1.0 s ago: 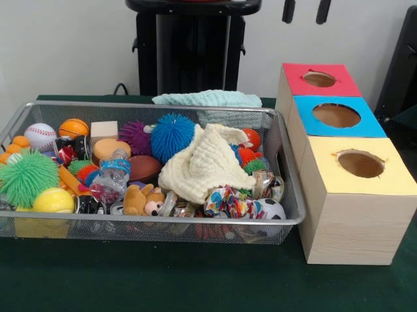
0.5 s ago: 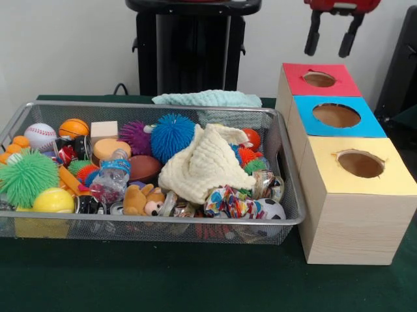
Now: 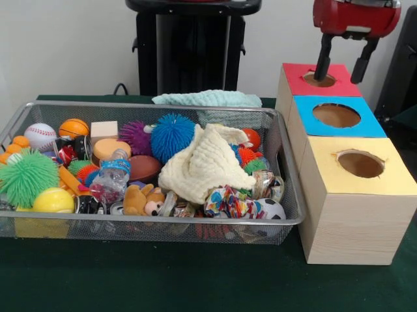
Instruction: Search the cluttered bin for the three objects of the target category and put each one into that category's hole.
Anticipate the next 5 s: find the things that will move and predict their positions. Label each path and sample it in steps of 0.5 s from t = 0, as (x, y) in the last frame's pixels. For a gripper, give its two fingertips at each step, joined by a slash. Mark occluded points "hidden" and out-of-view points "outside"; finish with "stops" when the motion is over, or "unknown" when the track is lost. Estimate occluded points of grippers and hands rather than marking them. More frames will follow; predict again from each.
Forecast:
gripper: (346, 81)/(321, 79) (352, 89)/(323, 87) (297, 86)/(262, 81) (211, 66)/(174, 58) (194, 71)/(160, 63) (215, 92)/(184, 86) (246, 116)/(216, 111) (238, 130)/(209, 125) (235, 130)/(207, 126) (204, 129)/(174, 123) (143, 114)/(112, 106)

